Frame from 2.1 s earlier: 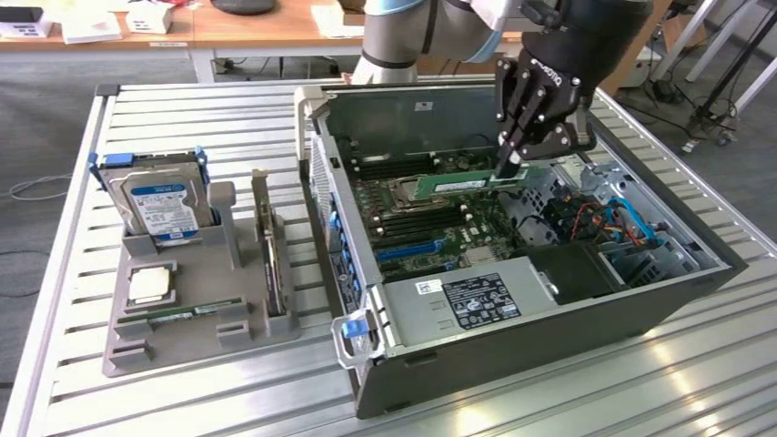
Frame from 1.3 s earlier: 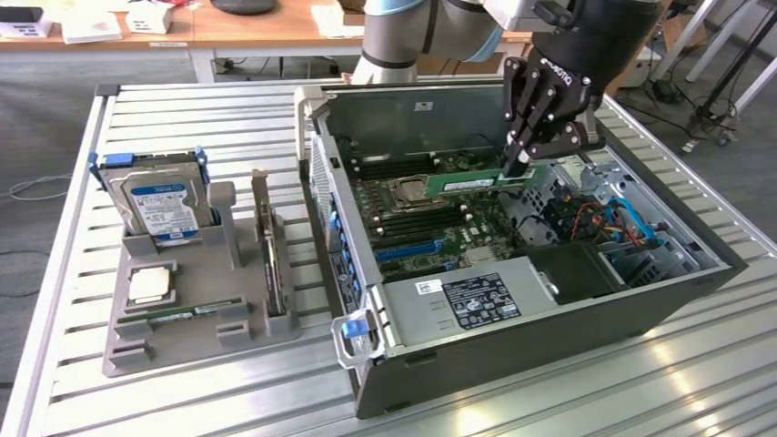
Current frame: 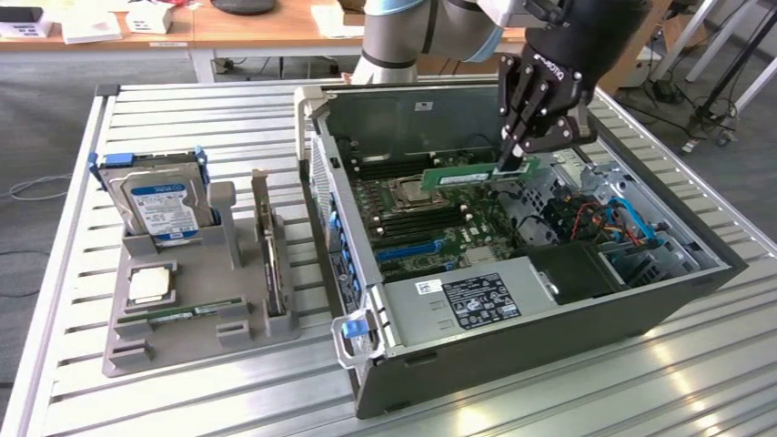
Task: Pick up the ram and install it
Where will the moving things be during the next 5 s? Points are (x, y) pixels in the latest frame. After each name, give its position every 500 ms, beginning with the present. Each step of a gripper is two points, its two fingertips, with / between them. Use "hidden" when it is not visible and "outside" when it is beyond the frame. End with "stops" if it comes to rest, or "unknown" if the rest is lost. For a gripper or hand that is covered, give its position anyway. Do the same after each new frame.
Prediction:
green RAM stick: (480, 176) (476, 170) (471, 165) (467, 160) (463, 154) (458, 150) (455, 145) (450, 140) (447, 135) (445, 131) (444, 130)
gripper: (505, 164)/(506, 165) (501, 160)/(502, 161) (497, 155)/(498, 156) (492, 149)/(492, 151) (488, 145)/(489, 146) (484, 141)/(484, 142) (479, 135)/(479, 136) (474, 130)/(475, 131) (470, 125)/(470, 126) (466, 122)/(467, 123) (465, 120)/(465, 121)

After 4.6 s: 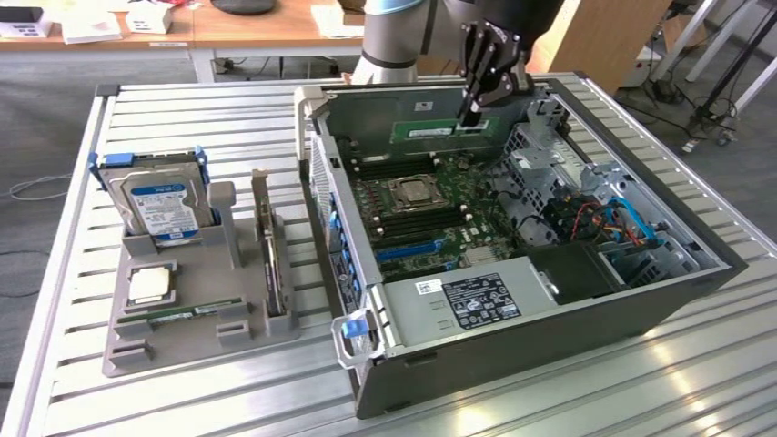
green RAM stick: (444, 130) (443, 130) (443, 132) (442, 136) (445, 136) (448, 136) (451, 136) (452, 137) (451, 141) (450, 146) (450, 148)
gripper: (466, 121)/(466, 122) (465, 120)/(465, 121) (463, 123)/(464, 124) (462, 127)/(463, 128) (462, 127)/(463, 128) (469, 126)/(470, 127) (474, 126)/(474, 127) (473, 128)/(474, 129) (471, 133)/(472, 134) stops

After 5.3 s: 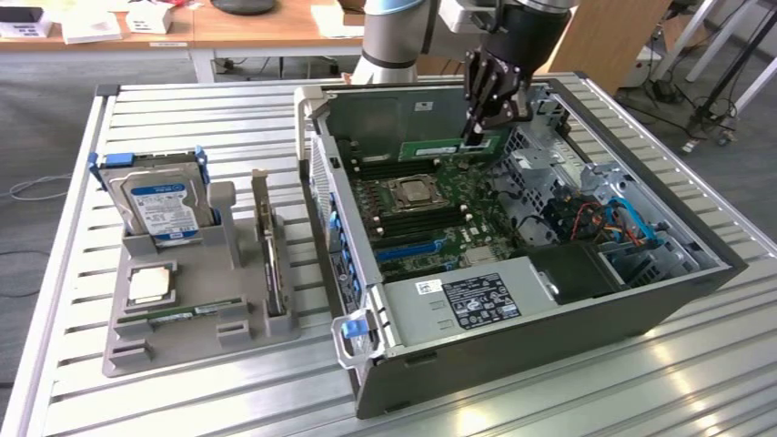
green RAM stick: (449, 149) (449, 150) (449, 151) (448, 153) (447, 154) (446, 157) (444, 161) (443, 167) (441, 171) (440, 175) (440, 180)
gripper: (469, 140)/(470, 141) (469, 141)/(469, 142) (469, 141)/(470, 142) (469, 141)/(469, 142) (468, 144)/(468, 145) (466, 149)/(466, 150) (464, 155)/(465, 156) (462, 160)/(463, 161) (461, 165)/(461, 165) (459, 169)/(460, 170) (458, 173)/(458, 174)

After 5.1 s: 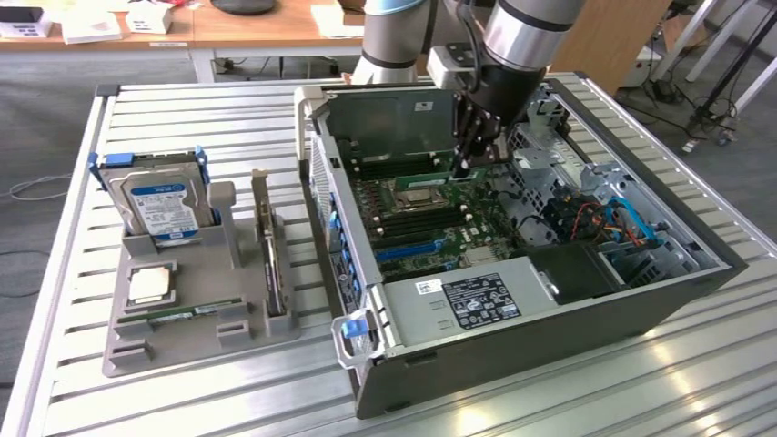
green RAM stick: (439, 181) (439, 183) (438, 185) (437, 186) (437, 187) (437, 188) (436, 191) (435, 195) (434, 198) stops
gripper: (458, 174)/(458, 175) (457, 176)/(457, 177) (457, 177)/(457, 178) (456, 179)/(456, 180) (456, 180)/(456, 181) (456, 182)/(456, 183) (455, 185)/(455, 186) (454, 189)/(454, 190) (452, 192)/(453, 193) stops

